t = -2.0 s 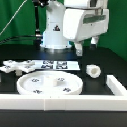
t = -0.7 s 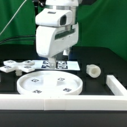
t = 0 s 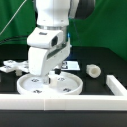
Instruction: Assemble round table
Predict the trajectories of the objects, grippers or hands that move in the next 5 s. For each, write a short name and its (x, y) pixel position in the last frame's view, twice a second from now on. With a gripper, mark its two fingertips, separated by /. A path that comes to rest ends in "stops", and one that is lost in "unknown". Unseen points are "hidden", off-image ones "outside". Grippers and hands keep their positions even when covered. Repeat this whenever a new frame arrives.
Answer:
white round tabletop: (50, 84) (50, 84) (51, 84) (54, 84) (61, 85) (70, 87) (76, 87) stops
gripper: (48, 83)/(57, 74) (46, 85)/(55, 76) (48, 83)/(54, 78) (48, 83)/(54, 78) (58, 86)/(63, 80) (69, 87)/(73, 81) (74, 87)/(78, 81) (72, 83)/(77, 74) (71, 65)/(81, 60) (72, 64)/(83, 60) (74, 63)/(92, 61)

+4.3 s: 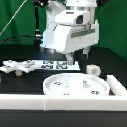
white cylindrical table leg: (93, 71) (93, 71) (93, 71) (93, 71) (93, 71) (93, 71) (93, 71) (93, 71) (93, 68) (93, 61) (91, 53)
gripper: (72, 64)/(83, 60) (72, 64)/(87, 61) (80, 63)/(99, 62) (86, 65)/(105, 64) (85, 64)/(104, 64) (86, 67)/(104, 67) (84, 68)/(102, 68) (84, 72)/(102, 72) (88, 73)/(99, 74) (88, 68)/(99, 68) (84, 52)/(96, 51)

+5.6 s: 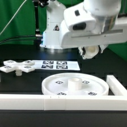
white cylindrical table leg: (90, 52) (89, 51) (86, 56) (81, 59) (78, 61) (78, 65) (77, 67) stops
gripper: (84, 54)/(97, 53) (83, 51)/(96, 50) (80, 53)/(94, 51) (74, 52)/(89, 52) (72, 53)/(86, 54) (72, 58)/(85, 58) (72, 61)/(85, 61) (68, 61)/(88, 61) (64, 54)/(85, 55) (65, 56)/(86, 56) (67, 59)/(88, 58)

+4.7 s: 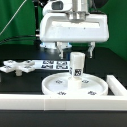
white round tabletop: (75, 87) (75, 87) (75, 87) (75, 87) (78, 86) (79, 87) stops
white cylindrical table leg: (77, 68) (77, 68) (77, 68) (76, 68) (78, 68) (79, 68) (80, 68) (80, 69) (81, 69) stops
gripper: (65, 58)/(86, 57) (67, 60)/(88, 58) (66, 62)/(86, 60) (70, 62)/(83, 60) (71, 61)/(85, 61) (73, 61)/(86, 62) (74, 61)/(85, 62) (79, 61)/(85, 63) (81, 60)/(85, 63) (77, 60)/(91, 63) (76, 61)/(97, 61)

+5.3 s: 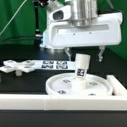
white cylindrical table leg: (82, 69) (82, 69) (82, 69) (82, 69) (82, 69) (81, 69) (81, 69) (80, 68) (80, 68) (80, 69) (79, 69)
gripper: (75, 61)/(97, 61) (75, 62)/(96, 60) (75, 63)/(93, 59) (76, 65)/(88, 61) (80, 65)/(86, 61) (81, 64)/(84, 61) (78, 64)/(85, 61) (75, 63)/(87, 62) (74, 63)/(87, 62) (72, 63)/(86, 63) (74, 62)/(84, 64)

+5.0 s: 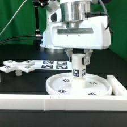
gripper: (74, 62)/(84, 64) (77, 62)/(85, 64) (76, 62)/(91, 64) (74, 63)/(94, 63) (73, 64)/(96, 63) (73, 65)/(94, 62) (78, 65)/(92, 62) (81, 65)/(88, 62) (84, 66)/(83, 62) (85, 67)/(78, 63) (83, 66)/(78, 64)

